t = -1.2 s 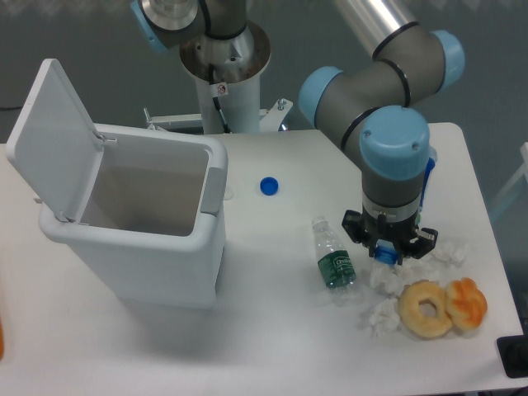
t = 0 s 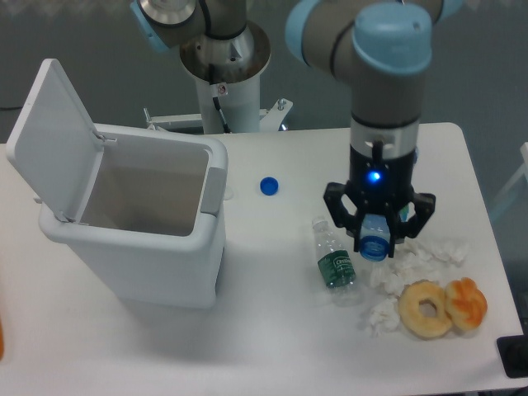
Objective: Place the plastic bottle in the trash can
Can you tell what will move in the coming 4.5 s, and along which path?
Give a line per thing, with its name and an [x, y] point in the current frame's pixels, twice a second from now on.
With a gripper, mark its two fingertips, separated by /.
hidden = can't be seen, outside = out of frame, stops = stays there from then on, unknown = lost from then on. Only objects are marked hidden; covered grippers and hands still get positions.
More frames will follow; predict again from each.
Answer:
blue plastic bottle: [389, 195] [337, 182] [244, 171] [174, 173] [134, 185] [128, 202] [143, 222] [160, 242] stops
gripper: [380, 250]/[372, 249] [334, 231]/[326, 230] [215, 226]/[203, 223] [151, 205]/[139, 202] [96, 233]/[79, 228] [100, 242]/[70, 232] [104, 245]/[58, 229] [126, 240]/[53, 214] [300, 246]/[236, 230] [402, 235]/[343, 229]

